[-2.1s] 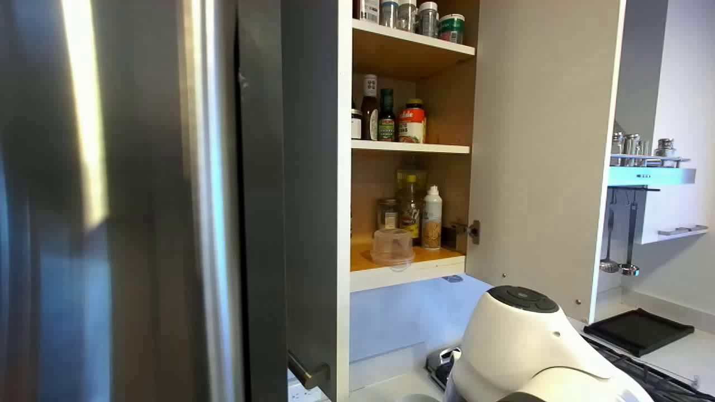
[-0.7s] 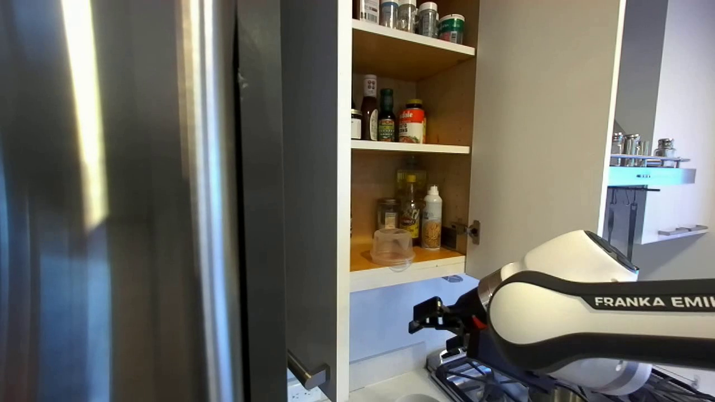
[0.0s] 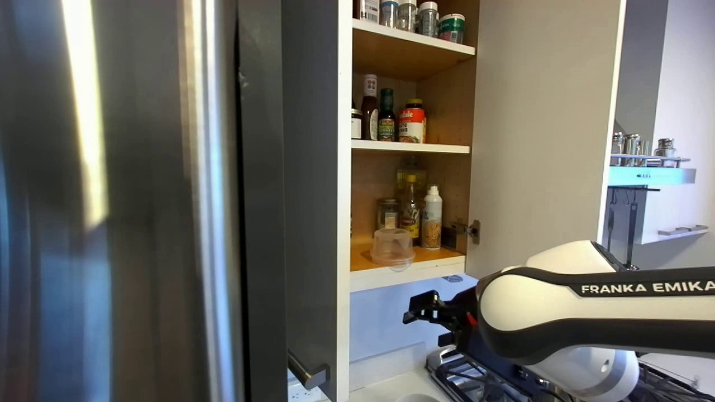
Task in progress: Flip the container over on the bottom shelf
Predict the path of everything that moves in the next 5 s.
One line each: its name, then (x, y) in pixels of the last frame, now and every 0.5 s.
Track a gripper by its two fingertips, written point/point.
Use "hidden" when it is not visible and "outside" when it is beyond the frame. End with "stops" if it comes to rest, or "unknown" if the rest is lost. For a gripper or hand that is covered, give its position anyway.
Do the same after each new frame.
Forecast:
gripper: (437, 339)/(405, 319) (436, 312)/(410, 284) (425, 281)/(407, 248) (424, 279)/(406, 247) (417, 267)/(405, 231) (410, 276)/(402, 240) (403, 275)/(399, 242) (400, 270)/(396, 239) (402, 265)/(399, 234) (405, 267)/(403, 236) (407, 262)/(406, 232)

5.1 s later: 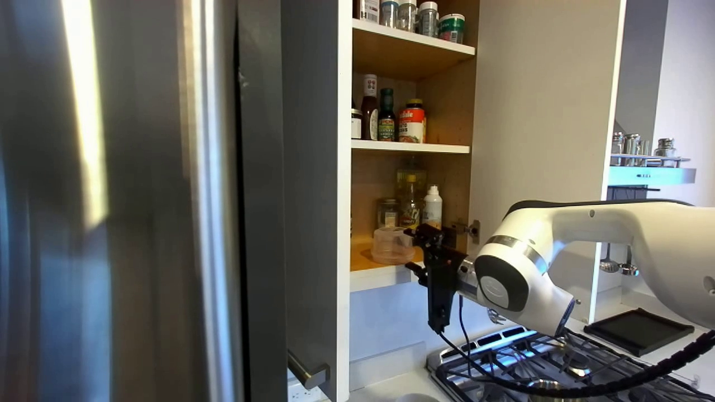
clear plastic container: (392, 246) (389, 245) (385, 240) (377, 235) (365, 229) (368, 231) (373, 227) (378, 228) (382, 231) (386, 234) (391, 237)
gripper: (407, 263)/(405, 233) (404, 261)/(403, 239) (402, 249)/(402, 241) (394, 243)/(394, 236) (386, 234)/(382, 228) (390, 233)/(385, 229) (396, 225)/(390, 224) (396, 225)/(390, 225) (398, 222)/(392, 225) (403, 225)/(399, 231) (406, 225)/(405, 233)

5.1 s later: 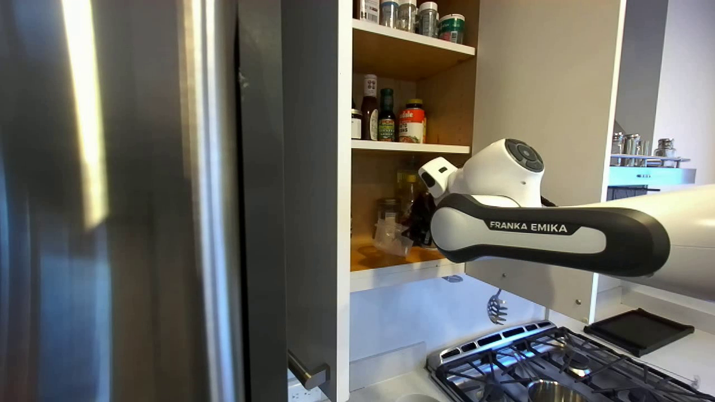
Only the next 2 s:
gripper: (407, 225)/(406, 234) (409, 226)/(412, 238) (415, 204)/(421, 234) (427, 188)/(421, 218) (430, 187)/(413, 210)

